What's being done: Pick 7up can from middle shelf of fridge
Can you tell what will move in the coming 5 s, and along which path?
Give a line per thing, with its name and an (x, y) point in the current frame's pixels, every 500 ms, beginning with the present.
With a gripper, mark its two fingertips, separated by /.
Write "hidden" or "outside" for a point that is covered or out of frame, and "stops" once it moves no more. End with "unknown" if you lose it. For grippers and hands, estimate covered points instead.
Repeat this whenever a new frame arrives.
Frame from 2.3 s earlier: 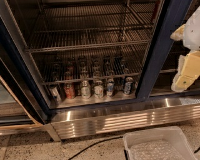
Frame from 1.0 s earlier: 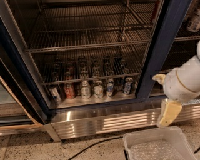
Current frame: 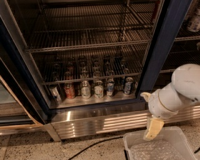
yellow two-finger gripper: (147, 139)/(141, 95) (136, 139)/(133, 97) (126, 140)/(124, 101) (118, 143)/(116, 105) (116, 143)/(114, 107) (112, 139)/(112, 104) (108, 133)/(111, 100) (105, 130)/(109, 98) (103, 129)/(109, 97) (99, 128)/(107, 98) (92, 126)/(103, 97)

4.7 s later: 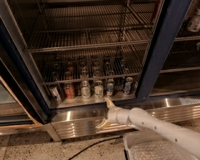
yellow two-finger gripper: (96, 128)/(105, 98) (90, 125)/(102, 97) (86, 122)/(101, 94) (84, 123)/(100, 96) (79, 126)/(99, 101) (76, 125)/(100, 101) (75, 119)/(102, 98) (75, 117)/(101, 97) (75, 113)/(97, 97) (76, 109)/(93, 96) (76, 106)/(92, 94)

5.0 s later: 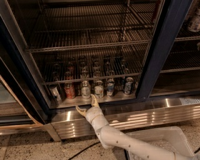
yellow two-finger gripper: (76, 106)/(92, 94) (76, 103)/(90, 93) (76, 102)/(89, 93) (76, 102)/(90, 93) (75, 103)/(91, 92) (76, 102)/(91, 91) (76, 98)/(91, 88) (76, 93)/(91, 84) (76, 93)/(91, 84) (77, 92)/(91, 84) (77, 92)/(91, 85)

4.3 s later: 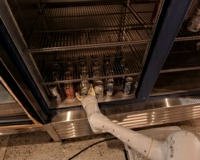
white and green 7up can: (85, 89) (85, 89) (85, 89) (85, 88) (84, 88) (84, 89) (83, 92) (82, 92) (83, 93) (86, 95) (93, 94)
yellow two-finger gripper: (76, 92)/(91, 84) (77, 92)/(91, 84) (78, 91)/(91, 85) (78, 91)/(91, 85) (78, 91)/(90, 85) (78, 91)/(89, 85) (77, 93)/(88, 87) (76, 93)/(88, 87) (76, 96)/(88, 89) (79, 99)/(90, 90) (85, 98)/(97, 90)

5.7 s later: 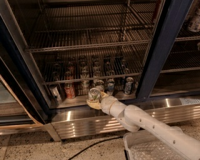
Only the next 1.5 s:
white and green 7up can: (94, 96) (95, 93) (96, 87) (98, 81)
yellow two-finger gripper: (87, 101)/(99, 91) (87, 99)/(99, 89) (88, 93)/(100, 83) (91, 87)/(103, 76)

